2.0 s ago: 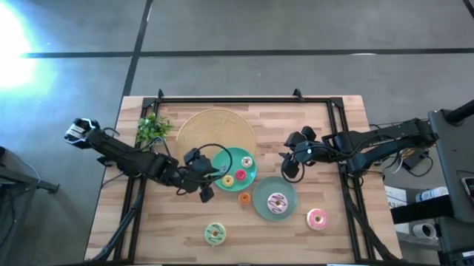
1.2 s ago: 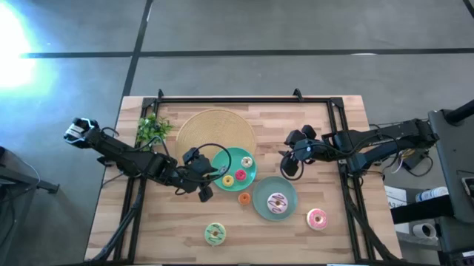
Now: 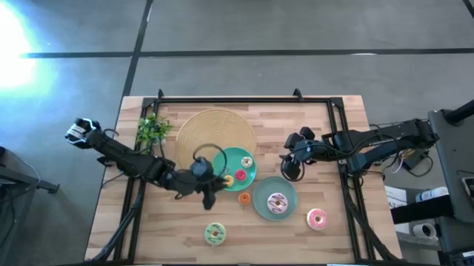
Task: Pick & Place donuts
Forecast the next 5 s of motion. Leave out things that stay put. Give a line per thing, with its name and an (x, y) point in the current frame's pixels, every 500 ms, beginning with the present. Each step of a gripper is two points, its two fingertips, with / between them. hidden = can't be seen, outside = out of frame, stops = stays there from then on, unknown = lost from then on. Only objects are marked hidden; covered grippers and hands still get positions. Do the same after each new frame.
small red-iced donut: (244, 199) (244, 199) (244, 199) (244, 199) (244, 199) (244, 199) (247, 185) (249, 171) (251, 161) stops
robot's left gripper: (227, 181)/(228, 184) (236, 203)/(236, 207) (246, 208)/(246, 212) (244, 205)/(244, 209) (245, 202)/(244, 208) (245, 200)/(244, 206) (245, 197)/(245, 197) (243, 197)/(243, 197) (250, 162)/(250, 162) stops
robot's right gripper: (280, 156)/(284, 148) (288, 161)/(291, 153) (288, 161)/(291, 153) (288, 161)/(291, 153) (289, 162)/(292, 153) (289, 162)/(292, 153) (289, 161)/(292, 153) (279, 162)/(281, 153) (261, 165)/(260, 154) (258, 166)/(257, 155) (257, 164)/(257, 154)

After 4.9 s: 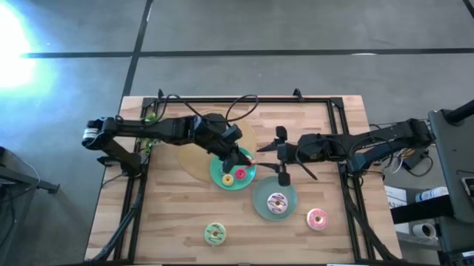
small red-iced donut: (251, 163) (252, 161) (254, 160) (250, 160) (243, 161) hidden hidden hidden (233, 156) stops
robot's left gripper: (249, 162)/(249, 162) (255, 159)/(255, 159) (255, 158)/(255, 159) (244, 150)/(246, 155) (217, 145)/(221, 151) (196, 143)/(200, 149) (189, 142)/(193, 148) (190, 143)/(194, 149) (191, 146)/(195, 151) (187, 151)/(191, 157) (194, 150)/(198, 154)
robot's right gripper: (258, 163)/(257, 153) (258, 167)/(257, 156) (258, 161)/(258, 158) (254, 159)/(254, 159) (235, 159)/(235, 159) (232, 160)/(233, 159) (232, 155)/(236, 150) (242, 146)/(246, 140) (255, 140)/(259, 134) (260, 143)/(264, 136) (257, 140)/(262, 134)

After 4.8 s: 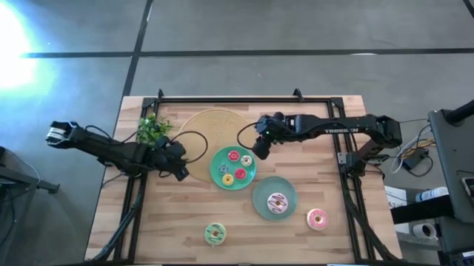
large green striped donut: (215, 234) (215, 234) (215, 234) (215, 234) (215, 234) (215, 234) hidden hidden hidden (275, 187) (275, 186)
robot's left gripper: (185, 153)/(188, 159) (206, 148)/(209, 150) (211, 186)/(213, 189) (211, 226)/(213, 232) (211, 227)/(214, 232) (211, 226)/(214, 231) (212, 223)/(212, 223) (228, 185)/(228, 185) (262, 172)/(262, 172) (272, 181)/(272, 181) (273, 178)/(274, 181)
robot's right gripper: (257, 140)/(261, 134) (261, 145)/(265, 138) (269, 154)/(272, 147) (285, 156)/(289, 149) (291, 155)/(295, 149) (292, 155)/(295, 150) (292, 152)/(295, 147) (294, 150)/(296, 146) (305, 148)/(307, 145) (306, 150)/(309, 147) (309, 153)/(311, 149)

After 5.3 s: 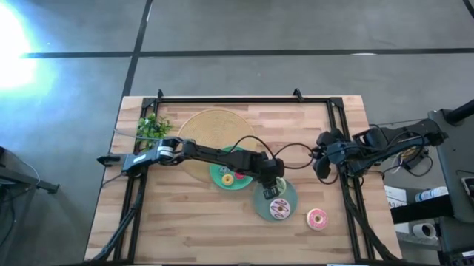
robot's left gripper: (273, 177)/(274, 181) (270, 172)/(271, 178) (256, 159)/(259, 166) (229, 165)/(231, 171) (213, 160)/(217, 166) (211, 156)/(214, 162) (210, 157)/(214, 162) (206, 157)/(210, 162) (203, 157)/(206, 163) (202, 158)/(206, 164) (203, 164)/(206, 170)
robot's right gripper: (309, 155)/(311, 151) (314, 165)/(316, 162) (315, 198)/(316, 194) (316, 212)/(317, 205) (319, 218)/(320, 209) (318, 218)/(319, 210) (287, 195)/(288, 195) (272, 194)/(272, 194) (266, 202)/(267, 201) (266, 200)/(270, 195) (267, 194)/(272, 187)

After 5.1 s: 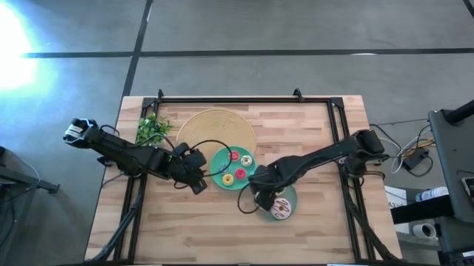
robot's left gripper: (203, 164)/(206, 170) (203, 174)/(204, 181) (211, 179)/(212, 185) (210, 164)/(209, 169) (193, 164)/(191, 168) (187, 162)/(184, 166) (186, 163)/(183, 165) (183, 170)/(179, 172) (186, 164)/(184, 171) (187, 156)/(186, 162) (188, 157)/(187, 163)
robot's right gripper: (268, 194)/(273, 187) (286, 174)/(290, 166) (286, 166)/(287, 158) (296, 170)/(296, 164) (298, 166)/(298, 161) (296, 167)/(297, 162) stops

